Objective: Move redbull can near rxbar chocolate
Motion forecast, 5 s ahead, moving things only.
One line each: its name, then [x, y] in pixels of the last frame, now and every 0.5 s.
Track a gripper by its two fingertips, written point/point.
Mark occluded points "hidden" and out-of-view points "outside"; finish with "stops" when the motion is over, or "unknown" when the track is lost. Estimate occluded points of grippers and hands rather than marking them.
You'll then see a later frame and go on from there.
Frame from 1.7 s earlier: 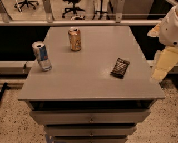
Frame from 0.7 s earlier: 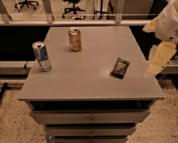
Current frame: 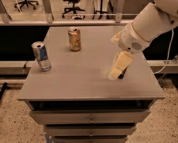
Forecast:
blue and silver Red Bull can: [42, 56] [42, 56] [42, 56] [42, 56] [42, 56] [42, 56] [42, 56] [42, 56] [46, 52] [57, 48] [78, 48]
robot gripper: [112, 78]/[112, 40] [105, 77]/[106, 39] [98, 75]/[100, 38] [76, 72]/[83, 38] [60, 73]/[68, 40] [45, 74]/[55, 42] [37, 70]/[47, 42] [34, 64]/[42, 45] [39, 57]/[46, 44] [50, 52]/[58, 41] [70, 51]/[80, 41]

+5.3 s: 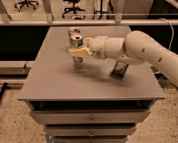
blue and silver Red Bull can: [77, 48] [87, 39] [105, 31] [125, 26] [142, 32] [142, 38] [141, 43] [138, 45] [135, 48] stops
robot gripper: [70, 51]/[79, 41] [80, 43]/[90, 32] [97, 35]/[108, 23] [116, 31]/[129, 19] [132, 35]/[146, 26] [133, 40]/[147, 32] [132, 44]/[145, 37] [130, 46]/[142, 40] [127, 48]/[139, 43] stops

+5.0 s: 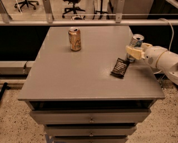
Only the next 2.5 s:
robot gripper: [126, 48]/[138, 43] [119, 53]/[136, 43] [113, 57]/[135, 42] [117, 56]/[142, 40] [132, 56]/[159, 38] [144, 56]/[172, 35]

